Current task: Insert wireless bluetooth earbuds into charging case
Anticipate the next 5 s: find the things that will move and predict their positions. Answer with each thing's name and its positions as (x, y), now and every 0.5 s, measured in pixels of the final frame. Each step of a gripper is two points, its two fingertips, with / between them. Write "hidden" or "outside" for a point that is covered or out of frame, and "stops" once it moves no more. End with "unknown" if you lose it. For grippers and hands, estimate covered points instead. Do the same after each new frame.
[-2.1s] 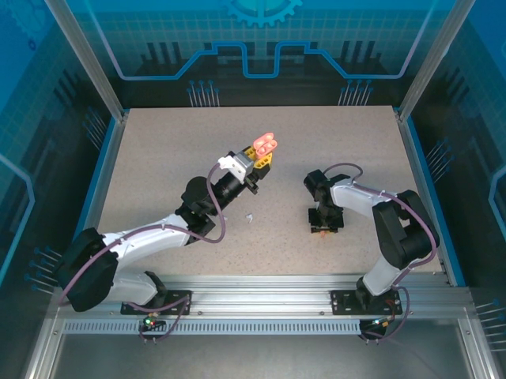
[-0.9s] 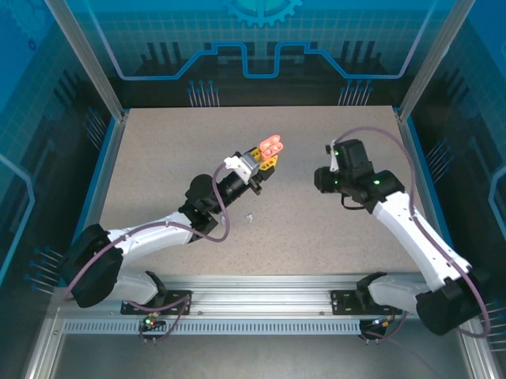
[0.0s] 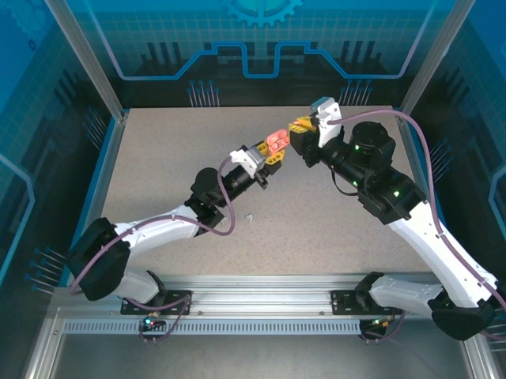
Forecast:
pink earbud: (293, 124) (285, 130) (287, 131) (287, 132) (286, 131) (286, 131) (285, 134) (285, 139) stops
robot's right gripper: (293, 122)/(301, 118) (287, 127)/(294, 122) (291, 127)/(298, 123) (290, 131)/(296, 128) (290, 130)/(296, 127) (289, 129)/(294, 126) (289, 133)/(295, 130) (288, 139)/(293, 134) (285, 142)/(294, 134) (285, 142)/(295, 134) (289, 142)/(301, 133)

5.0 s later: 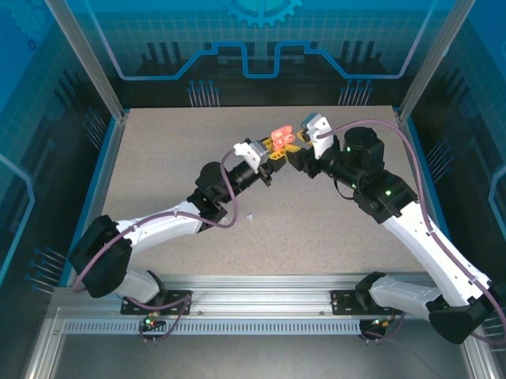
pink charging case: (282, 137) (284, 138) (284, 138) (288, 153) (291, 159) (290, 161) (289, 155) (296, 152) hidden hidden (297, 162)
pink earbud: (288, 138) (289, 139) (289, 139) (293, 155) (295, 161) hidden hidden hidden hidden hidden hidden
robot's left gripper: (282, 138)/(286, 143) (283, 139)/(287, 144) (282, 139)/(287, 144) (288, 156)/(292, 162) (289, 159)/(293, 164) (292, 158)/(295, 164) (289, 156)/(292, 160) (296, 153)/(300, 154) (304, 161)/(308, 160) (306, 159)/(311, 157) (294, 164)/(304, 161)
robot's right gripper: (289, 142)/(301, 133) (294, 141)/(315, 127) (310, 119)/(333, 115) (299, 107)/(322, 107) (296, 125)/(316, 124) (291, 137)/(309, 135) (307, 148)/(326, 148) (321, 171)/(341, 177) stops

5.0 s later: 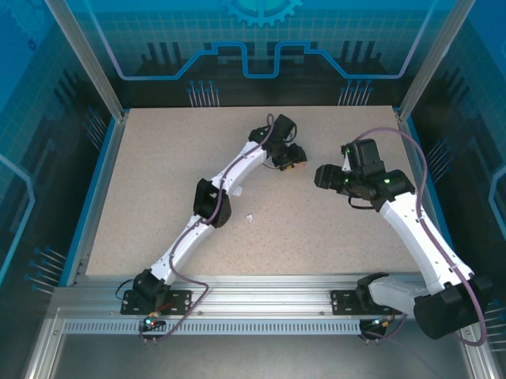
robot's left gripper: (294, 164)/(304, 161) (278, 161)/(295, 158) (249, 125)/(273, 125) (253, 129)/(279, 133) (258, 136)/(286, 139) (216, 200)/(245, 209) (164, 186)/(195, 182) (149, 161)/(177, 152) (146, 156)/(171, 144) (151, 154)/(175, 142) (153, 154)/(177, 142)
robot's right gripper: (322, 174)/(342, 181) (317, 174)/(338, 180) (288, 177)/(311, 181) (288, 173)/(312, 177) (300, 180)/(324, 183) (308, 173)/(333, 177) (283, 176)/(307, 179) (241, 167)/(264, 171) (228, 175)/(249, 178) (227, 181)/(247, 185) (230, 185)/(245, 187)

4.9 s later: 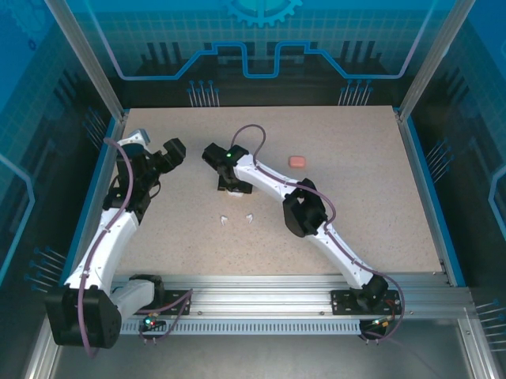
white charging case: (235, 190) (252, 193) (296, 202) (301, 206) (302, 206) (304, 204) (303, 189) (296, 180) (293, 178) stops
robot's left gripper: (153, 154)/(177, 142) (161, 155)/(185, 144) (208, 164)/(231, 157) (230, 167)/(254, 162) (235, 166)/(258, 160) (243, 167)/(265, 163) (251, 178)/(271, 175) (270, 185)/(287, 185) (282, 180)/(294, 180) (286, 178)/(296, 177) (288, 178)/(295, 177)
robot's right gripper: (229, 184)/(246, 187) (247, 186)/(261, 188) (292, 195)/(306, 198) (295, 198)/(313, 203) (295, 199)/(312, 205) (298, 198)/(312, 205) (299, 181)/(312, 188) (292, 172)/(303, 181) (290, 170)/(300, 179) stops

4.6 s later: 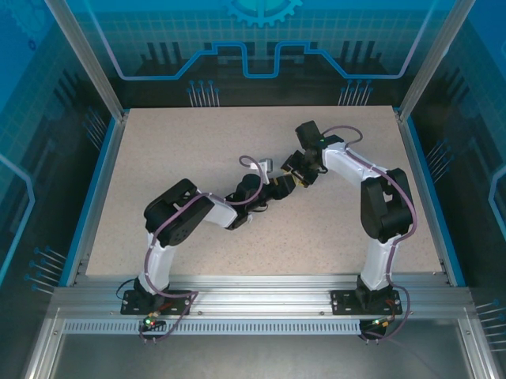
white charging case: (292, 178) (292, 177) (292, 176) (292, 174) (290, 173) (285, 175) (275, 180) (268, 186) (267, 184) (267, 180) (267, 179)
robot's left gripper: (287, 177)/(297, 176) (288, 178)/(295, 177) (289, 175)/(294, 175) (290, 174)/(296, 173) (291, 172)/(294, 171) (289, 176)/(292, 176) (271, 171)/(274, 171) (268, 186)/(270, 187) (266, 185)/(268, 185) (266, 179)/(269, 180) (267, 177)/(269, 178)
robot's right gripper: (288, 170)/(299, 180) (288, 170)/(299, 180) (289, 167)/(299, 177) (289, 166)/(299, 176) (287, 164)/(298, 175) (291, 143)/(306, 160) (308, 160)/(324, 172) (276, 174)/(292, 177) (274, 179)/(289, 182) (287, 181)/(300, 185) (274, 182)/(282, 184)

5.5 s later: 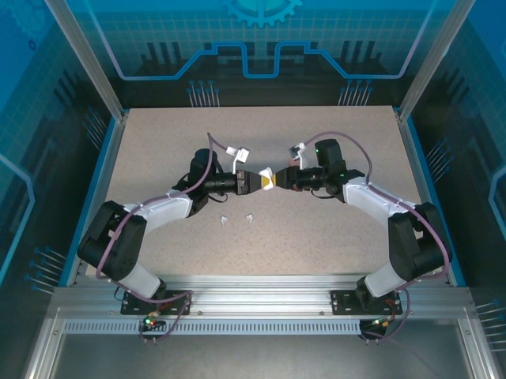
white charging case: (266, 178) (267, 176) (274, 170) (273, 178) (271, 178) (271, 178) (271, 178) (271, 178) (271, 178) (270, 177) (265, 177)
robot's left gripper: (267, 178)/(270, 179) (265, 179)/(272, 180) (258, 155)/(269, 161) (261, 175)/(268, 179) (265, 178)/(270, 180) (270, 180)/(273, 181) stops
robot's right gripper: (272, 178)/(276, 180) (274, 179)/(274, 179) (284, 170)/(284, 170) (282, 176)/(283, 176) (279, 176)/(280, 176) (279, 176)/(279, 176) (279, 176)/(279, 176) (279, 176)/(279, 176) (279, 176)/(279, 176) (280, 176)/(280, 176) (278, 175)/(284, 172)

